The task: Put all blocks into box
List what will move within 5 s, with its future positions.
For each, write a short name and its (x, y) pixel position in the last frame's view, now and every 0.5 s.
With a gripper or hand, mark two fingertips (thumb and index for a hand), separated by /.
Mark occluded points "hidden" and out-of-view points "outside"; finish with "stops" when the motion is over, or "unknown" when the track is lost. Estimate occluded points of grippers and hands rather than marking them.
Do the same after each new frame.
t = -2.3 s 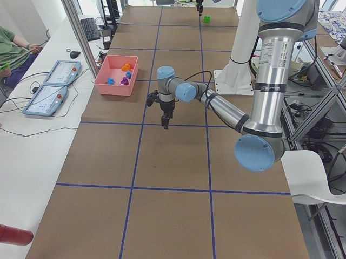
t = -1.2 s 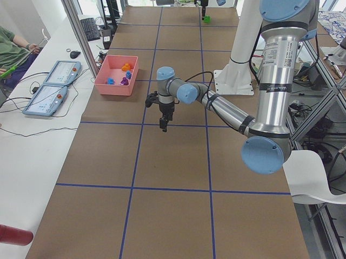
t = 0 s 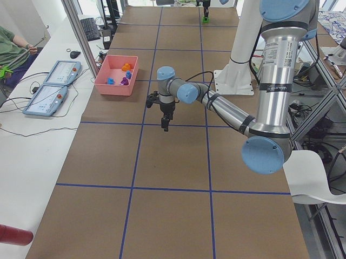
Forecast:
green block: (205, 20) (189, 21) (172, 21) (155, 22) (140, 27) (129, 37) (121, 50) (117, 61) (118, 67) (118, 74) (118, 76)
robot's left gripper: (166, 131)/(171, 121) (167, 131)/(171, 120) (164, 133)/(168, 121) (160, 142)/(166, 129) (159, 147)/(167, 134) (159, 151)/(167, 137) (159, 153)/(167, 139) (159, 152)/(167, 138) (159, 152)/(167, 138) (161, 154)/(168, 140) (159, 164)/(165, 149)
robot's right gripper: (206, 20)/(206, 18) (198, 20)/(197, 19) (175, 23)/(175, 21) (156, 23)/(156, 21) (140, 27)/(141, 25) (129, 38)/(129, 35) (122, 52)/(121, 49) (119, 63)/(118, 60) (119, 66)/(118, 59) (121, 62)/(120, 54) (133, 49)/(132, 41)

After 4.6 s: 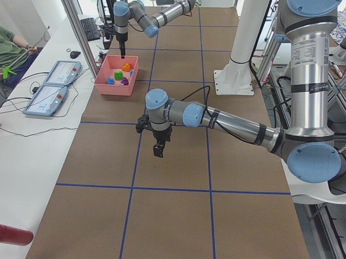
hand on the left: (3, 70)/(4, 73) (5, 70)/(7, 74) (8, 71)/(10, 74) (9, 72)/(11, 74) (6, 71)/(7, 73) (7, 73)/(9, 76) (9, 75)/(11, 78) (10, 76)/(12, 79) (11, 76)/(11, 80) (10, 74)/(11, 79) (9, 73)/(11, 76)
robot's left gripper: (161, 157)/(168, 142) (160, 169)/(166, 152) (167, 178)/(173, 160) stops
robot's right gripper: (123, 59)/(122, 50) (137, 45)/(136, 38) (153, 33)/(152, 27) (164, 20)/(162, 14) (177, 5)/(175, 0) (186, 3)/outside (187, 3)/outside (186, 3)/outside (186, 3)/outside stops

